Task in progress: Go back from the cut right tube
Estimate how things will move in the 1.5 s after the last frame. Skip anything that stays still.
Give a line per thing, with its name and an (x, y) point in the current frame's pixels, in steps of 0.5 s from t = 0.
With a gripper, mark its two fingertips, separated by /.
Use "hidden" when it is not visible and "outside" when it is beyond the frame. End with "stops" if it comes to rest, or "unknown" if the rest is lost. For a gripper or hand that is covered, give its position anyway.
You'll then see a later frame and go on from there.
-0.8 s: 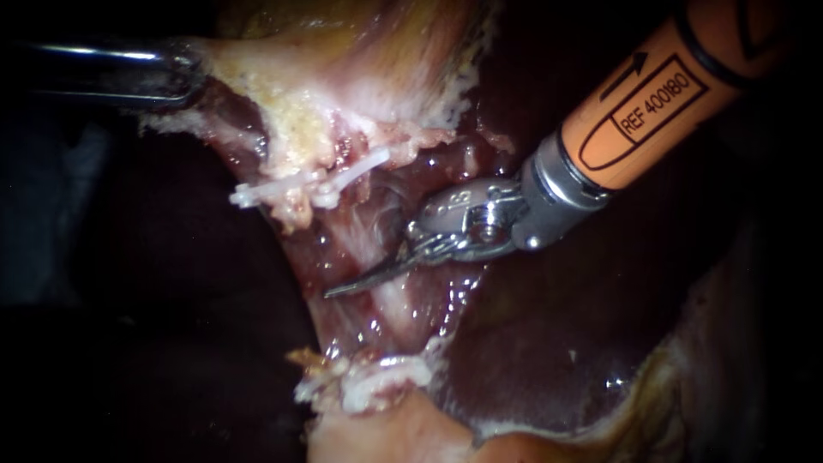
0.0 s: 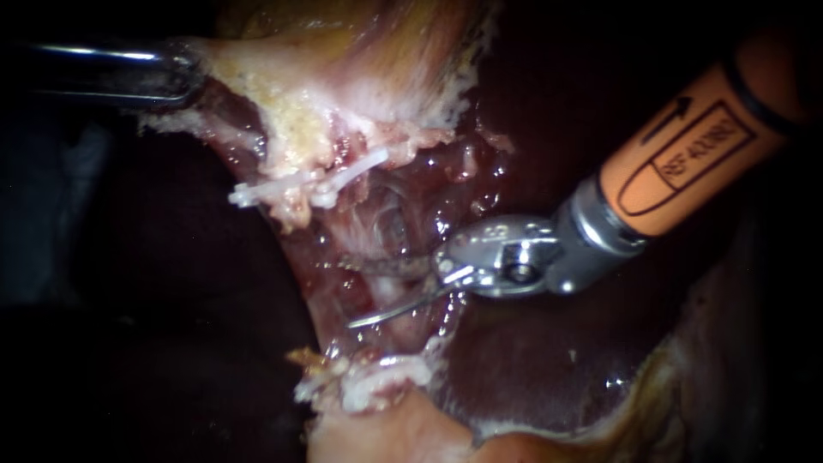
yellowish gallbladder: (341, 84) (341, 84) (353, 86) (370, 90)
left gripper: (210, 54)/(203, 93) (209, 54)/(203, 92) (231, 61)/(225, 99) (266, 75)/(259, 109)
right gripper: (333, 260)/(348, 324) (461, 246)/(457, 321) (506, 230)/(504, 304) (508, 229)/(505, 304)

